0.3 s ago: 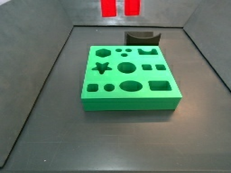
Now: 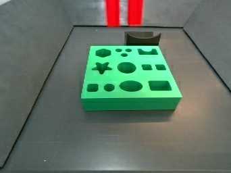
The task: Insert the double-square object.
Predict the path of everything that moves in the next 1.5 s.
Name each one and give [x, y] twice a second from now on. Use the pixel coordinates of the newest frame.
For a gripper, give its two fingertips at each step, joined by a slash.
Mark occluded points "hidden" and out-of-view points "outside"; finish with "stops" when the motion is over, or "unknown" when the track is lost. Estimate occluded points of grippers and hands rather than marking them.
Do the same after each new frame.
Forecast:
red double-square peg: [125, 1] [137, 23] [145, 40] [151, 47]
robot gripper: outside [126, 31]/[157, 31] [130, 39]/[160, 39] [136, 45]/[166, 45]

